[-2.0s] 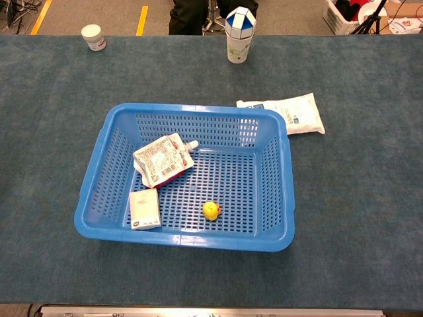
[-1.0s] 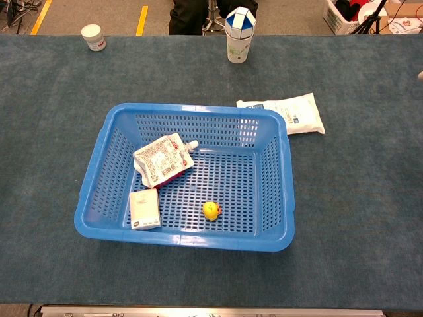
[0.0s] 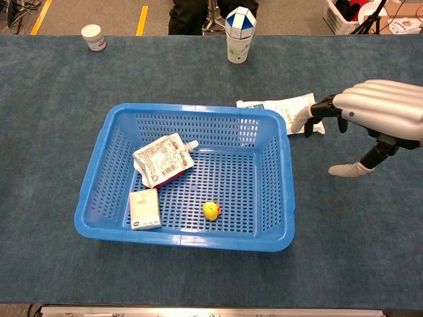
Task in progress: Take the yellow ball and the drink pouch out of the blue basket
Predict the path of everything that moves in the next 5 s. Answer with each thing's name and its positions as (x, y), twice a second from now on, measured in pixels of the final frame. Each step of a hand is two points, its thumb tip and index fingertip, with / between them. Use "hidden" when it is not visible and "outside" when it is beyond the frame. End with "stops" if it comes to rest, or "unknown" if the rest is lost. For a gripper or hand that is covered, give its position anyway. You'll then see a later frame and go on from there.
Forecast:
yellow duck ball: (211, 211) (211, 211) (211, 211) (211, 211) (211, 211) (213, 211) (216, 190) (287, 114) (355, 131) (365, 153) (341, 164)
right robot hand: (330, 171)/(293, 130) (264, 183)/(234, 159) (242, 206)/(213, 188) (231, 218)/(204, 201) (221, 216)/(197, 202) (222, 216)/(203, 205) (225, 195)/(207, 182) (296, 123)/(280, 103) (363, 140)/(349, 121) (384, 151)/(354, 116) (391, 122)/(352, 69)

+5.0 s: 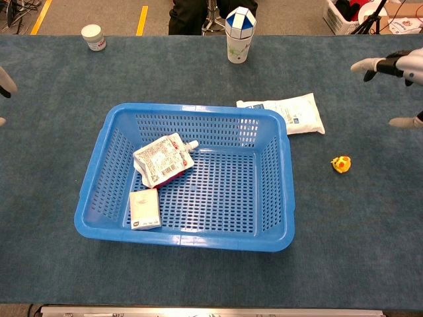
white drink pouch: (163, 159) (163, 159) (163, 159) (163, 159) (163, 159) (161, 157) (159, 163) (159, 172) stops
magenta packet: (165, 174) (165, 174) (165, 174) (165, 174) (165, 174) (163, 175) (157, 180) (151, 184) stops
left robot hand: (4, 121)/(15, 91) (79, 149)/(104, 114) (130, 186)/(162, 151) (141, 190)/(175, 150) (152, 180)/(182, 131) (151, 176)/(177, 127) (146, 187)/(176, 141) (152, 199)/(185, 151) (161, 189)/(192, 140) (161, 187)/(194, 136) (165, 188)/(198, 138)
right robot hand: (391, 122)/(352, 69) (414, 95)/(381, 35) (422, 68)/(390, 3) outside outside outside outside outside outside outside outside

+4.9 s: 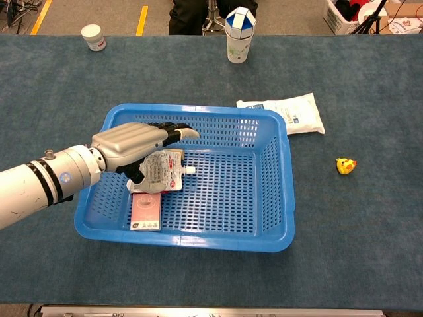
white drink pouch: (157, 172) (157, 172) (157, 172) (159, 171) (160, 170) (161, 171) (159, 137) (117, 81) (87, 96) (112, 114) (112, 114)
magenta packet: (149, 185) (149, 185) (149, 185) (152, 185) (154, 185) (158, 188) (157, 161) (120, 106) (95, 114) (119, 128) (119, 128)
left robot hand: (165, 187)/(198, 136) (165, 193)/(198, 143) (165, 194)/(195, 146) (170, 193)/(199, 145) (171, 190)/(191, 161) (172, 184)/(190, 159) (171, 151)/(189, 121) (132, 91)/(143, 61) (97, 102)/(110, 61) (85, 99)/(96, 52) (27, 114)/(31, 59)

